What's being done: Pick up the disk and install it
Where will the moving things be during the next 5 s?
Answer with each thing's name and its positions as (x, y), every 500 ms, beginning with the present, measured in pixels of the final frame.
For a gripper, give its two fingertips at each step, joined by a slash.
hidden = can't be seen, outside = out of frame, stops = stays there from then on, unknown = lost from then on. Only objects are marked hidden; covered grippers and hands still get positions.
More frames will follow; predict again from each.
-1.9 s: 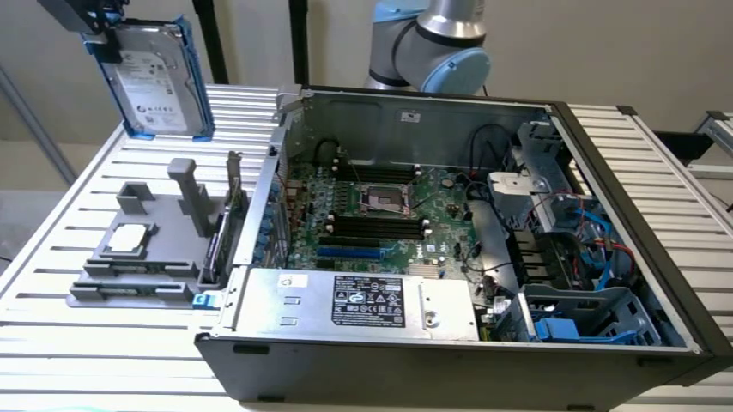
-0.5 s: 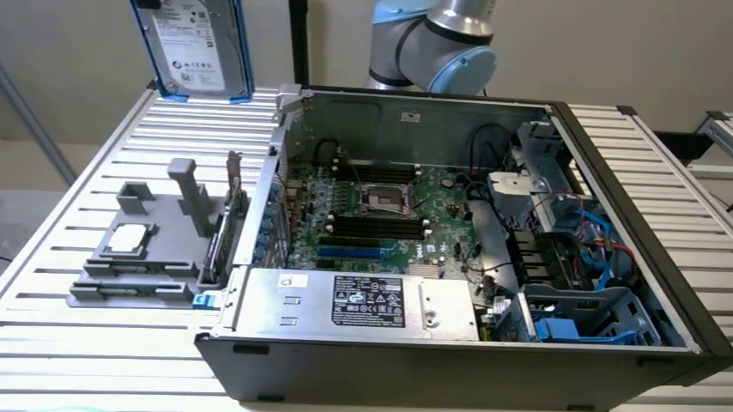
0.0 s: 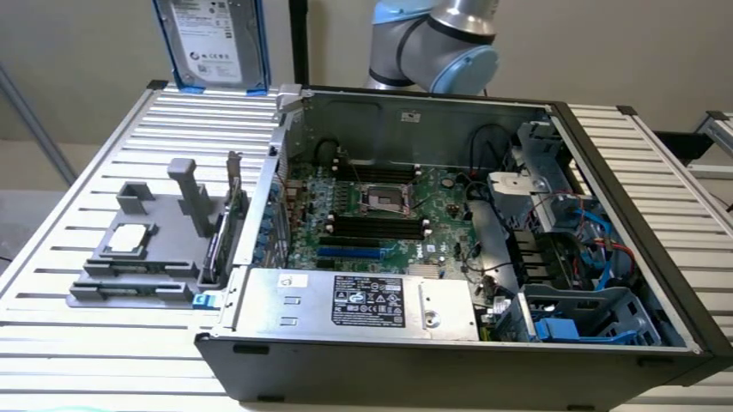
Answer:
hard disk in blue caddy: (215, 31) (235, 27) (254, 26) (275, 27) (294, 30) (309, 35) (325, 41) (340, 46) (359, 50) (382, 54) (404, 57)
black robot gripper: outside outside outside outside (260, 1)/(261, 0) (273, 5)/(275, 1) (288, 10)/(289, 3) (304, 16)/(305, 8) (325, 21)/(326, 13) (349, 25)/(349, 16) (373, 29)/(373, 20)

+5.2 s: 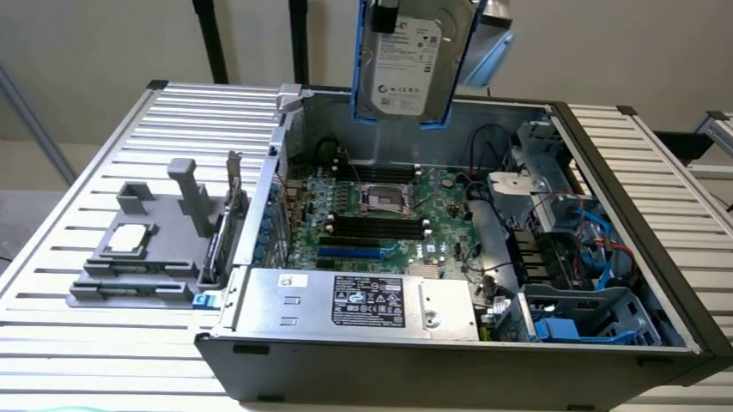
hard disk in blue caddy: (413, 58) (438, 61) (459, 65) (480, 69) (494, 77) (506, 85) (516, 97) (527, 109) (542, 121) (557, 134) (571, 146)
black robot gripper: (383, 31)/(383, 22) (407, 35)/(407, 26) (430, 39)/(429, 30) (452, 44)/(451, 34) (466, 53)/(464, 44) (478, 64)/(475, 54) (485, 77)/(482, 67) (495, 90)/(492, 80) (508, 105)/(505, 93) (522, 119)/(519, 106) (536, 133)/(532, 119)

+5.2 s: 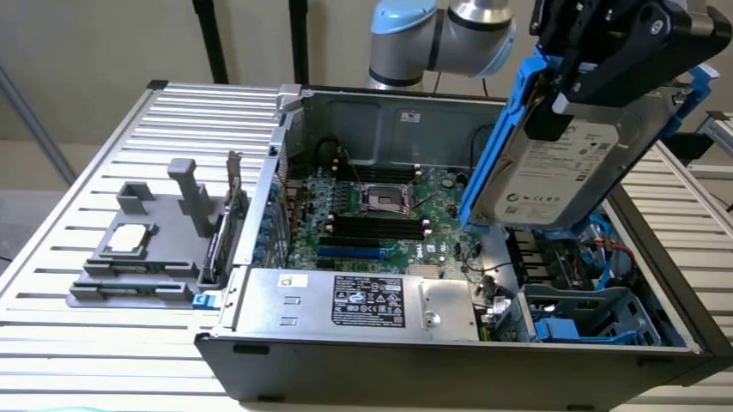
hard disk in blue caddy: (577, 151) (606, 160) (631, 168) (655, 177) (663, 186) (668, 194) (672, 203) (677, 212) (672, 221) (666, 230) (659, 238)
black robot gripper: (542, 138)/(537, 125) (577, 147)/(571, 134) (610, 156)/(602, 142) (639, 165)/(631, 151) (649, 174)/(641, 160) (655, 183)/(647, 169) (661, 192)/(652, 178) (667, 201)/(657, 187) (661, 211)/(653, 196) (656, 221)/(648, 206) (648, 230)/(640, 215)

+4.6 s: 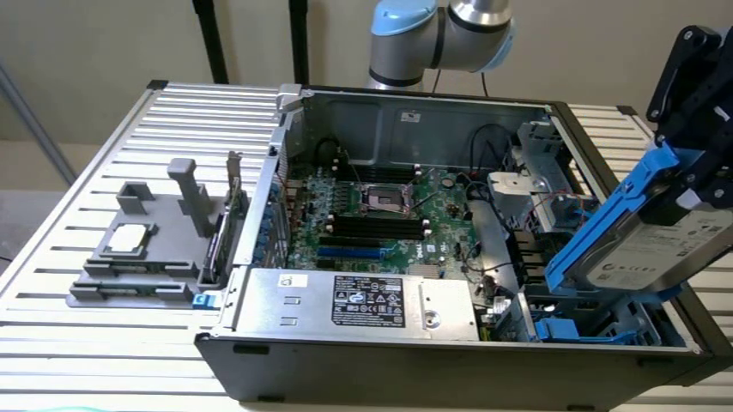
hard disk in blue caddy: (665, 232) (657, 240) (649, 246) (645, 248) (643, 251) (639, 254) (637, 256) (636, 257) (635, 260) stops
black robot gripper: (655, 223)/(647, 208) (646, 231)/(638, 216) (638, 237)/(630, 222) (633, 240)/(625, 225) (630, 243)/(622, 228) (626, 246)/(620, 231) (625, 248)/(618, 233) (623, 251)/(616, 236) stops

